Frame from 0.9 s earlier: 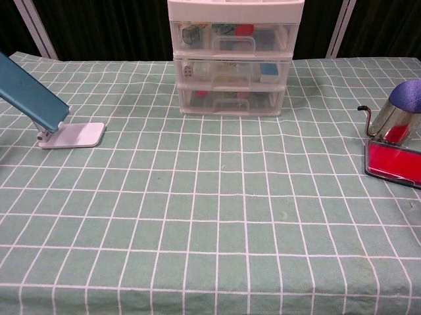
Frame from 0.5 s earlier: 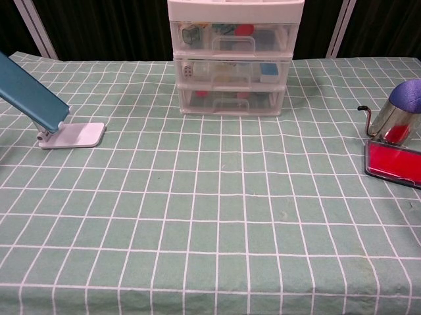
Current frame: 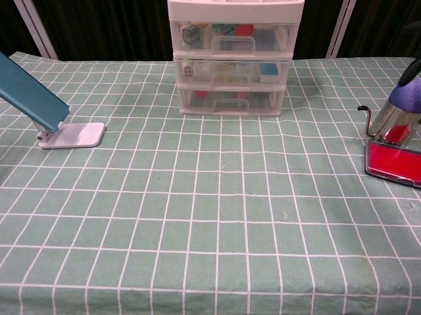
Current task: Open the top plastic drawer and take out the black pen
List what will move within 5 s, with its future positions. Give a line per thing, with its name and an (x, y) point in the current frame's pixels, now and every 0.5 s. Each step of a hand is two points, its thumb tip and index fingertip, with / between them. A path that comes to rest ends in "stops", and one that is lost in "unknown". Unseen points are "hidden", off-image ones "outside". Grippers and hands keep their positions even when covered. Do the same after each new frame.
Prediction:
clear plastic top drawer: (234, 38) (234, 38) (234, 38) (234, 38) (225, 37) (226, 40) (226, 42) (226, 42) (226, 42) (226, 46) (228, 57)
white plastic drawer cabinet: (234, 56) (234, 56) (234, 56) (234, 56) (225, 56) stops
small red cup: (244, 29) (244, 29) (244, 29) (244, 29) (236, 29) (236, 32) (236, 33) (238, 33) (239, 33) (237, 37) (244, 51)
yellow push button switch: (193, 31) (193, 31) (193, 31) (193, 31) (185, 31) (185, 33) (185, 35) (185, 35) (185, 35) (184, 39) (182, 51)
black cylindrical component: (228, 26) (228, 26) (228, 26) (228, 26) (221, 26) (222, 28) (222, 28) (222, 28) (222, 28) (224, 31) (227, 39)
teal binder clip: (218, 27) (218, 27) (218, 27) (218, 27) (212, 26) (211, 27) (210, 28) (210, 28) (210, 28) (210, 33) (207, 45)
robot hand: (400, 85)/(419, 121) (268, 56)/(276, 91) (224, 51)/(226, 68) (216, 46)/(219, 60) (204, 45)/(210, 57) (208, 52)/(216, 69) (221, 69)/(228, 105) (247, 24)/(272, 73) (247, 25)/(266, 66) (248, 50)/(266, 71) (256, 65)/(278, 83)

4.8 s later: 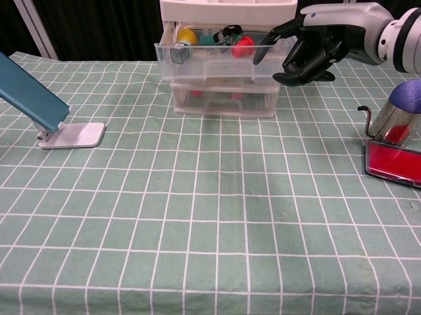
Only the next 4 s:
clear plastic top drawer: (227, 53) (230, 63) stops
small red cup: (243, 47) (245, 59) (242, 59) (242, 59) (243, 59) (239, 54) (232, 49) (232, 148) (232, 205)
yellow push button switch: (183, 47) (181, 58) stops
black cylindrical component: (228, 36) (226, 44) (226, 46) (228, 46) (230, 46) (234, 45) stops
teal binder clip: (208, 42) (205, 50) stops
robot hand: (255, 63)/(274, 77) (257, 69)/(284, 92) (303, 36)/(303, 69) (283, 49)/(262, 59) (252, 70)/(219, 56) (251, 66)/(227, 54) (238, 61)/(222, 45) (240, 156)/(222, 144) (247, 193)/(194, 168)

